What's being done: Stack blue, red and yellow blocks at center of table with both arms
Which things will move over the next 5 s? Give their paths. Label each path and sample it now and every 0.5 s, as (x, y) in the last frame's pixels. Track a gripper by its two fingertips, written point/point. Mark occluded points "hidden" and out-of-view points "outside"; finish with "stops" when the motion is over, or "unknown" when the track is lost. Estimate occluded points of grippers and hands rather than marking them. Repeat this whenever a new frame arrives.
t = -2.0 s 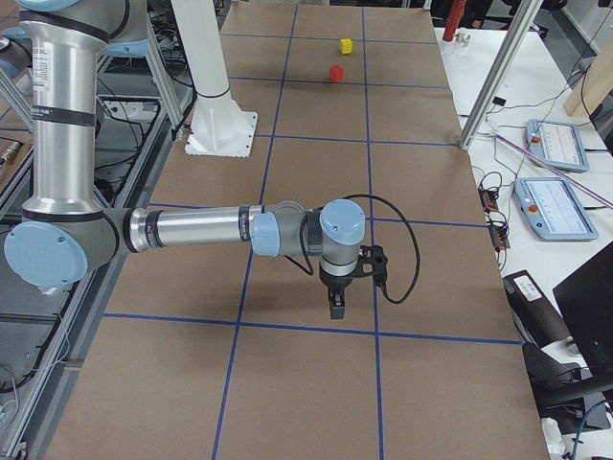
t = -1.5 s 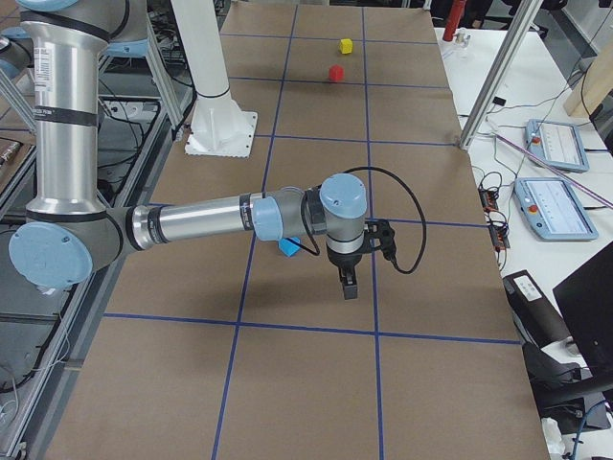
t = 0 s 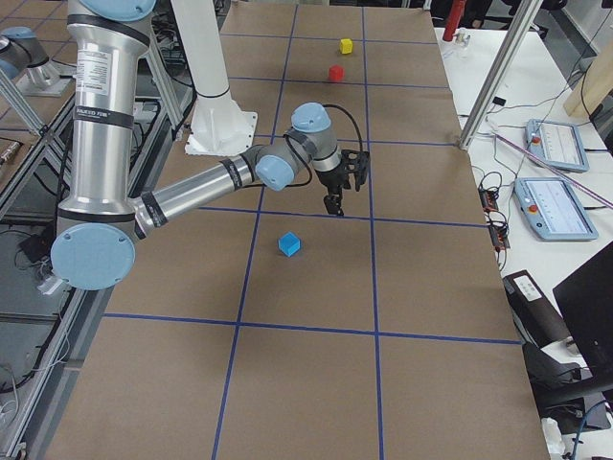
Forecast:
blue block: (289, 244) (289, 244) (289, 244) (289, 244) (289, 244) (297, 224) (307, 196) (318, 168) (330, 152) (343, 138) (347, 134)
robot's right gripper: (348, 191)/(342, 216) (320, 208)/(307, 227) (308, 224)/(292, 242) (304, 236)/(288, 253) (298, 240)/(281, 256) (300, 235)/(291, 245) (312, 202)/(308, 212) (323, 158)/(324, 167) (333, 131)/(334, 140) (346, 127)/(347, 135) (350, 130)/(350, 138)

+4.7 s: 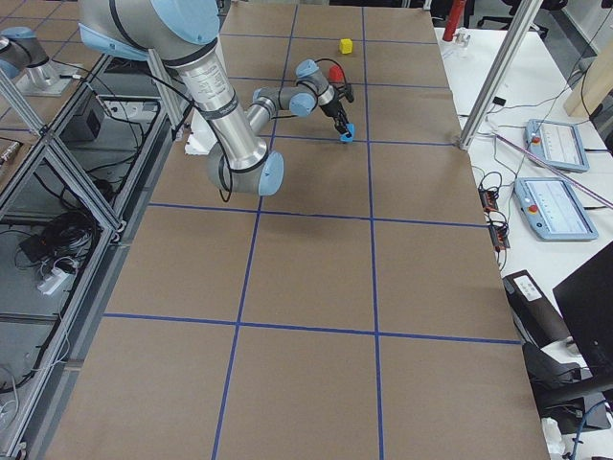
robot's left gripper: outside outside outside outside outside outside/(348, 6) (347, 30)/(337, 36) (346, 52)/(335, 59) (342, 70)/(331, 77) (342, 74)/(332, 81) (341, 76)/(332, 82)
robot's right gripper: (349, 129)/(349, 137) (350, 131)/(350, 138) (349, 131)/(350, 140) (349, 124)/(349, 137) (372, 117)/(373, 133) (405, 139)/(410, 158) (409, 198)/(422, 222) (383, 257)/(397, 287) (378, 265)/(391, 296) stops

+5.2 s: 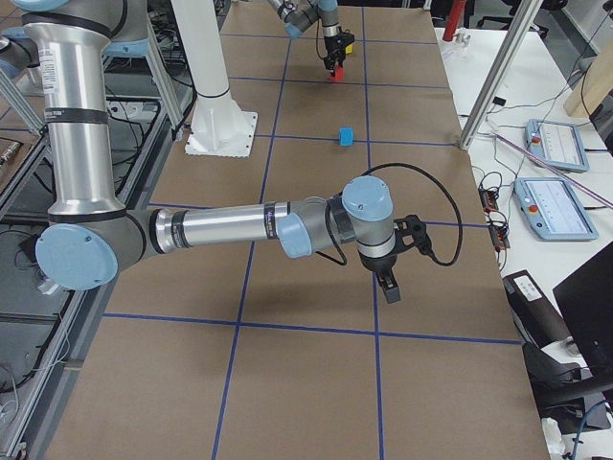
red block: (336, 74) (339, 71) (343, 84) (344, 97) (345, 112) (346, 126) stops
robot's left gripper: (340, 77)/(333, 82) (343, 74)/(337, 78) (348, 81)/(346, 87) (347, 109)/(349, 116) (348, 123)/(351, 130) (347, 126)/(349, 134) (347, 127)/(349, 134) (347, 126)/(349, 134) (348, 125)/(350, 134) (347, 113)/(348, 126) (352, 70)/(345, 80)
robot's right gripper: (378, 267)/(391, 298) (376, 272)/(388, 304) (373, 280)/(384, 312) stops

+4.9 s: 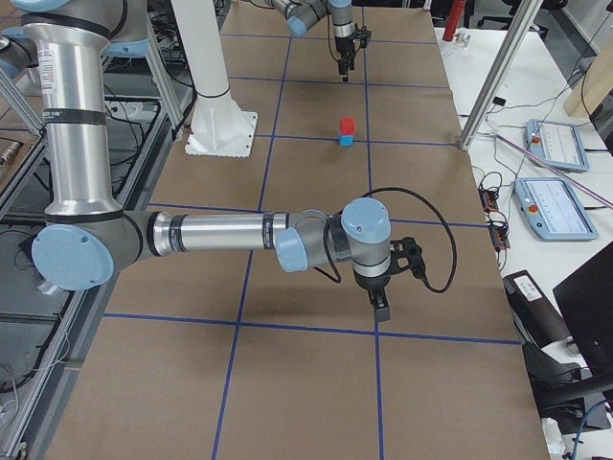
yellow block: hidden hidden (346, 46) (346, 46) (346, 46) (346, 46) (346, 46) (348, 45) (353, 44) (358, 55) (362, 72)
robot's left gripper: (351, 77)/(345, 87) (353, 42)/(342, 49) (348, 40)/(336, 43) (349, 42)/(336, 45) (353, 45)/(340, 48) (352, 47)/(339, 50) (350, 51)/(337, 54) (350, 53)/(342, 55) (358, 51)/(353, 54) (365, 66)/(363, 70) (356, 87)/(356, 93)
robot's right gripper: (371, 282)/(381, 315) (370, 283)/(381, 315) (370, 283)/(381, 315) (369, 284)/(379, 316) (366, 286)/(376, 319) (363, 288)/(372, 321) stops

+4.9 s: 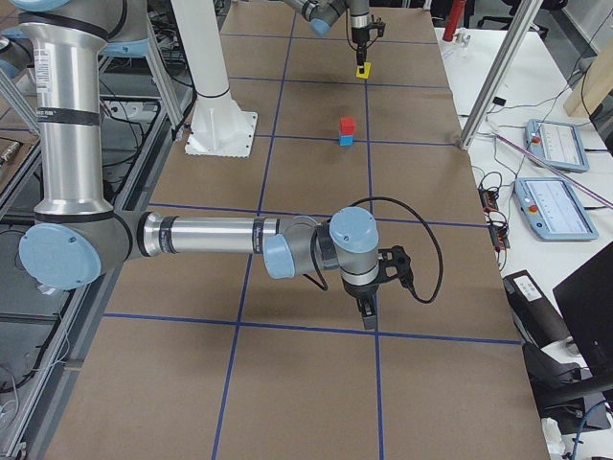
yellow block: (363, 70) (356, 85) (349, 99) (344, 110) (345, 112) stops
robot's left gripper: (358, 84)/(357, 89) (345, 97)/(345, 104) (341, 109)/(342, 117) (343, 113)/(344, 121) (344, 115)/(345, 124) (345, 116)/(346, 124) (345, 115)/(346, 125) (348, 109)/(349, 122) (356, 61)/(352, 73) (363, 1)/(355, 11) outside

